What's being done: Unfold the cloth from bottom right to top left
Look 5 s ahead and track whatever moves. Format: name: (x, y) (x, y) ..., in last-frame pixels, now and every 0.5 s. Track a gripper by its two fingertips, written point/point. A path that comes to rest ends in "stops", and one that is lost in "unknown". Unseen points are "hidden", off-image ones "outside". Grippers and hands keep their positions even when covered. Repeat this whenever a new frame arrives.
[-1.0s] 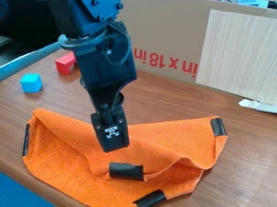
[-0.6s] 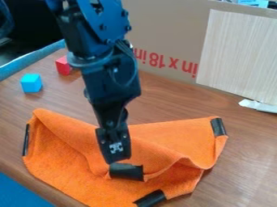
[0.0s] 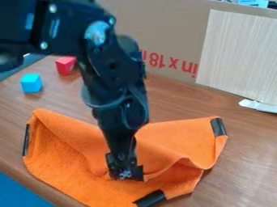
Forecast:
black robot gripper: (119, 169)/(113, 130) (121, 184)/(117, 142) (122, 195)/(119, 152) (123, 199)/(120, 156) (125, 198)/(122, 155) (126, 198)/(122, 155) (130, 194)/(124, 151) (133, 185)/(126, 145) (134, 175)/(128, 142) (133, 162)/(129, 146) (130, 151)/(129, 147)

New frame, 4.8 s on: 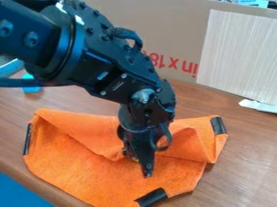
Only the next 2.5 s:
orange cloth with black taped corners: (123, 153) (123, 152) (123, 152) (124, 149) (125, 144) (126, 140)
black robot gripper: (131, 155)/(129, 151) (129, 146)/(128, 142) (127, 136)/(126, 133) (124, 115)/(122, 112) (119, 100)/(117, 97) (115, 88)/(113, 85)

